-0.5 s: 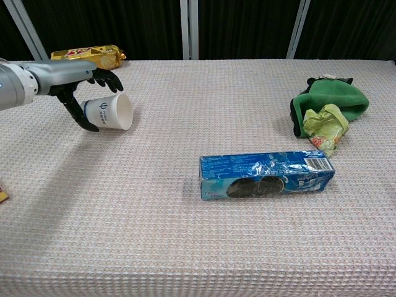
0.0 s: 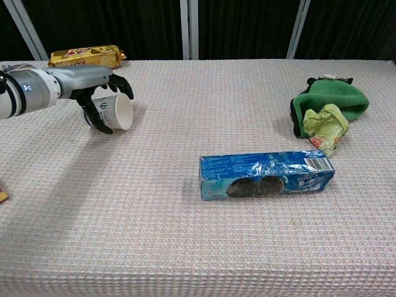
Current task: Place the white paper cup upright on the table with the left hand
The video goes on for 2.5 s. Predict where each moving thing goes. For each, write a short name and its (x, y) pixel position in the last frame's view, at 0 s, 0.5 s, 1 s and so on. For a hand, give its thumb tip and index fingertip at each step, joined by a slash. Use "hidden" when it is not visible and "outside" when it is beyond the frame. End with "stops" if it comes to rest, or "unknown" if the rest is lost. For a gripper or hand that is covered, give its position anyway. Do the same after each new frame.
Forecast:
white paper cup: (108, 112) (110, 97) (97, 103) (82, 111) stops
left robot hand: (112, 132)/(132, 98) (125, 103)/(123, 79) (109, 104)/(105, 78) (89, 113)/(94, 74) (59, 100)/(72, 46) (28, 79)/(38, 19)

